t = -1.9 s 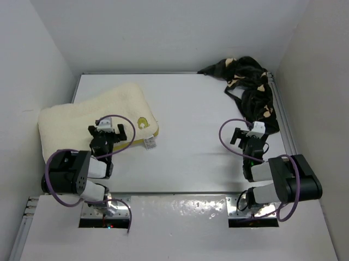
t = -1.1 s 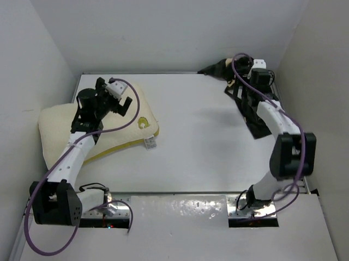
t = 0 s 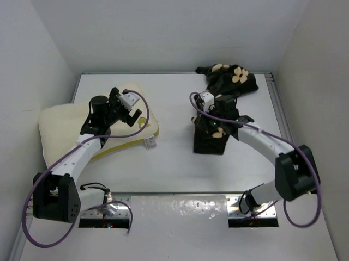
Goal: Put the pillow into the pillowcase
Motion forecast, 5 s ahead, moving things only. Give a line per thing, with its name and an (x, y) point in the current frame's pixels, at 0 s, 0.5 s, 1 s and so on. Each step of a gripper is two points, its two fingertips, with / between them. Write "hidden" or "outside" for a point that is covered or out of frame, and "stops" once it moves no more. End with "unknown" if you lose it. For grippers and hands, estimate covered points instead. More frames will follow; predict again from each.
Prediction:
black flower-patterned pillowcase: (221, 105) (210, 112) (209, 112) (209, 112) (209, 111) (210, 90) (215, 108) (216, 110) (212, 120) (209, 126) (208, 128)
robot's left gripper: (125, 97)/(140, 112) (150, 109)/(151, 110) (170, 113)/(176, 122) (154, 111)/(161, 120) (151, 113)/(160, 123) (146, 108)/(156, 118) (149, 108)/(158, 120) (146, 114)/(156, 125) (141, 115)/(152, 125) (129, 111)/(146, 121) (110, 86)/(127, 93)
robot's right gripper: (198, 125)/(199, 125) (214, 126)/(217, 126) (202, 111)/(211, 110) (202, 117)/(217, 110) (193, 111)/(193, 111) (225, 60)/(226, 60) (235, 132)/(248, 137) (198, 101)/(211, 102) (186, 131)/(187, 131) (180, 142)/(193, 133) (187, 97)/(200, 92)

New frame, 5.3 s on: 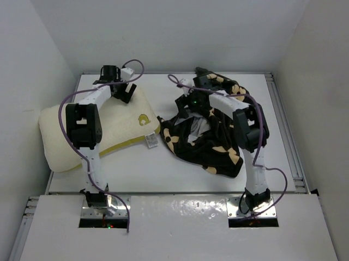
cream pillow: (96, 126) (97, 124) (105, 128) (138, 137) (143, 130) (141, 124) (141, 123) (141, 123) (145, 121) (151, 123) (154, 128)
black flower-patterned pillowcase: (208, 127) (209, 127) (213, 121) (216, 121) (217, 121) (218, 119) (218, 117) (218, 117) (218, 113) stops
robot's left gripper: (113, 91)/(128, 99) (124, 98)/(124, 98) (136, 106)/(137, 106) (167, 115)/(168, 116) (173, 107)/(173, 108) (168, 96)/(177, 103) (173, 106)/(174, 107) (166, 136)/(161, 155) (171, 137)/(171, 139) (182, 130)/(182, 132) (188, 138)/(188, 140)
robot's right gripper: (180, 116)/(191, 107) (182, 113)/(183, 112) (211, 85)/(211, 85) (199, 87)/(199, 87) (193, 98)/(193, 99) (189, 105)/(205, 108) (213, 122)/(221, 123) (216, 136)/(222, 138) (222, 135)/(222, 135) (220, 128)/(220, 128) (215, 134)/(215, 134)

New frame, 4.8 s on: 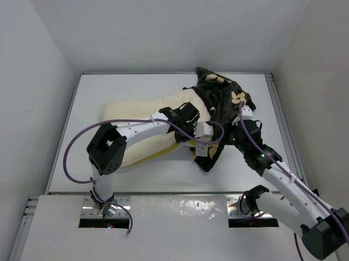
cream pillow: (153, 128) (154, 128) (155, 129) (155, 129) (169, 135) (199, 141) (200, 141) (200, 141) (203, 141) (207, 143) (207, 144)
black flower-patterned pillowcase: (220, 113) (221, 113) (222, 113) (222, 113) (218, 100) (210, 88) (210, 88) (210, 88) (209, 88) (203, 90) (200, 91)
robot's left gripper: (185, 139)/(185, 141) (190, 137)/(192, 146) (181, 116)/(182, 117) (125, 85)/(139, 94) (136, 118)/(142, 126) (167, 143)/(170, 154) (143, 76)/(149, 80) (146, 95)/(155, 98) (153, 103)/(153, 103) (144, 127)/(146, 130) (142, 107)/(146, 112)
robot's right gripper: (215, 131)/(215, 131) (210, 142)/(213, 143) (218, 145)/(220, 146) (205, 141)/(219, 151) (215, 118)/(218, 120) (211, 94)/(227, 101) (214, 104)/(223, 106) (173, 129)/(191, 123) (176, 129)/(177, 129) (182, 131)/(186, 131) (174, 134)/(191, 131)

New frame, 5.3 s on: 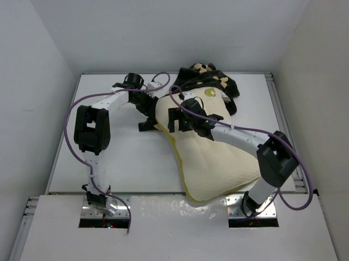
black flower-patterned pillowcase: (200, 91) (200, 91) (196, 91) (194, 91) (192, 91) (190, 91) (190, 91) (189, 92) (188, 93) stops
robot's left gripper: (151, 112)/(155, 115) (156, 116)/(157, 116) (149, 101)/(150, 102) (159, 117)/(159, 118) (152, 126)/(153, 134) (164, 91)/(170, 99) (176, 98)/(176, 98) (179, 95)/(179, 96) (171, 112)/(171, 113) (176, 111)/(176, 112) (186, 113)/(186, 113)
robot's right gripper: (169, 126)/(187, 123) (167, 128)/(184, 125) (183, 128)/(183, 128) (183, 125)/(183, 125) (175, 126)/(183, 130) (180, 127)/(190, 130) (194, 130)/(205, 134) (176, 130)/(193, 130) (176, 129)/(178, 130) (180, 116)/(181, 116) (181, 114)/(181, 115)

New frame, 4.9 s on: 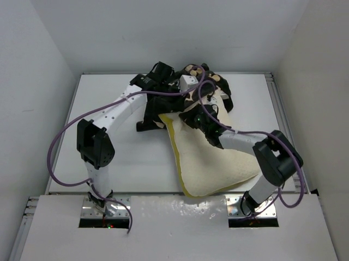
cream pillow: (209, 144) (207, 148) (207, 148) (206, 149) (202, 150) (196, 156) (196, 160) (194, 165) (198, 163) (201, 157) (201, 157)
black flower-patterned pillowcase: (187, 95) (187, 95) (187, 95) (188, 95) (189, 94) (190, 96) (190, 99) (187, 104) (189, 108) (191, 103) (191, 103)
robot's left gripper: (184, 110)/(185, 111) (173, 117)/(173, 118) (179, 123)/(182, 131) (199, 91)/(206, 106) (204, 106)/(204, 106) (210, 104)/(211, 106) (213, 118)/(213, 118) (210, 116)/(210, 117) (201, 139)/(201, 139) (174, 108)/(181, 120) (140, 123)/(148, 128)
robot's right gripper: (181, 114)/(182, 114) (189, 110)/(203, 117) (223, 118)/(237, 126) (213, 117)/(226, 122) (213, 126)/(215, 126) (208, 126)/(209, 125) (210, 131)/(210, 131) (201, 134)/(201, 133) (213, 128)/(213, 129) (218, 130)/(229, 136) (207, 115)/(221, 116)

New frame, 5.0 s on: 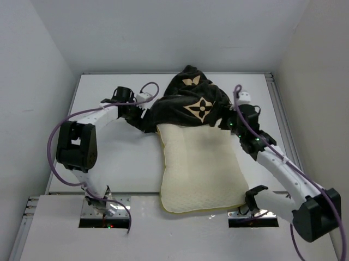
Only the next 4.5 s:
cream pillow: (201, 157) (201, 157) (196, 156) (191, 145) (188, 143) (183, 143) (183, 143) (184, 142) (177, 151) (176, 158)
black flower-patterned pillowcase: (191, 103) (191, 103) (192, 103) (191, 99) (188, 99) (186, 99) (185, 98) (186, 96) (186, 100) (187, 104)
robot's left gripper: (140, 123)/(148, 128) (149, 128)/(153, 131) (156, 134)/(156, 134) (160, 117)/(161, 118) (154, 131)/(154, 132) (143, 107)/(145, 109) (199, 101)/(204, 112) (203, 104)/(203, 104) (209, 120)/(209, 121) (195, 132)/(195, 133)
robot's right gripper: (207, 115)/(221, 117) (163, 152)/(180, 146) (173, 146)/(174, 146) (181, 104)/(181, 104) (168, 110)/(183, 113) (211, 103)/(211, 103) (213, 126)/(227, 133) (209, 129)/(211, 130) (207, 136)/(208, 136) (209, 137)/(221, 139)

